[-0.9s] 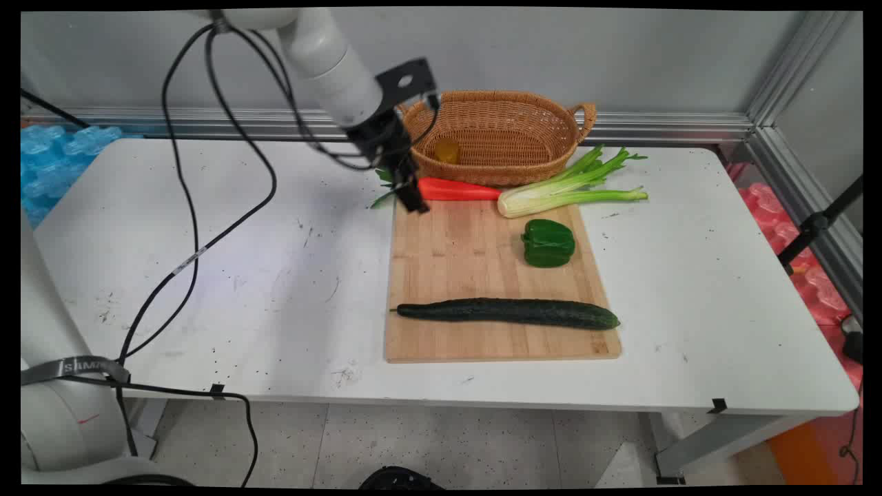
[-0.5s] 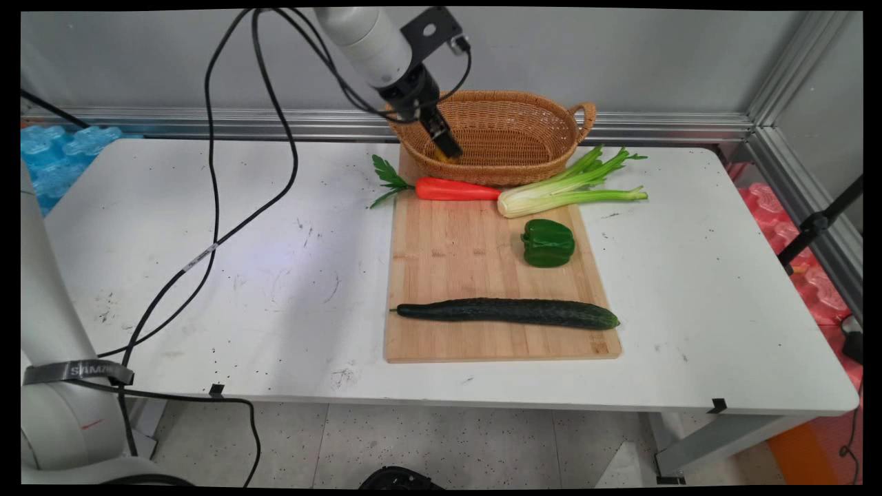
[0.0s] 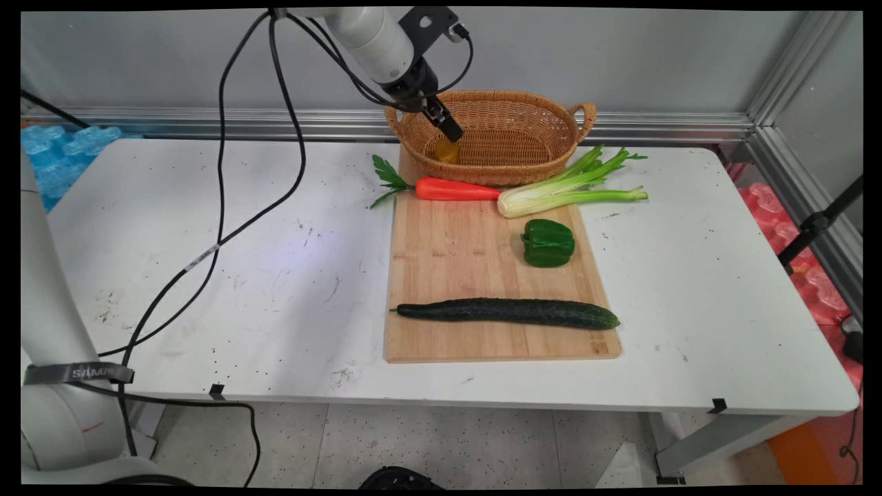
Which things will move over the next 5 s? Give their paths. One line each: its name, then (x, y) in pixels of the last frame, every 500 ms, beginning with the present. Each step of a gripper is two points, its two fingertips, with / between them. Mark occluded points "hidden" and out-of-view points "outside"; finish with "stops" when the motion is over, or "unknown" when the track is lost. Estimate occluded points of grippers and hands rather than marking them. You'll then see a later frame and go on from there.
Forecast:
brown potato: (441, 152) (441, 152) (441, 152) (441, 152) (441, 152) (449, 150) (473, 140) (505, 127) (519, 137) (508, 167) (477, 207)
robot gripper: (458, 141)/(451, 132) (459, 144)/(452, 132) (460, 150)/(452, 136) (461, 156)/(452, 140) (461, 158)/(451, 143) (466, 156)/(457, 141) (487, 146)/(479, 132) (515, 133)/(507, 120) (524, 145)/(517, 130) (511, 176)/(505, 159) (479, 217)/(474, 198)

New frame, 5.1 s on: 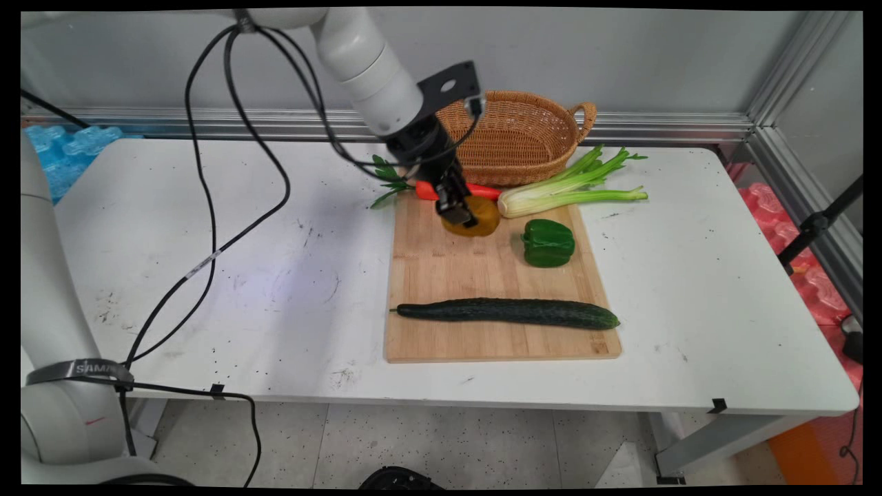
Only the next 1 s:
brown potato: (470, 216) (460, 232) (460, 238)
robot gripper: (471, 226)/(466, 207) (460, 242)/(456, 220) (460, 249)/(456, 220)

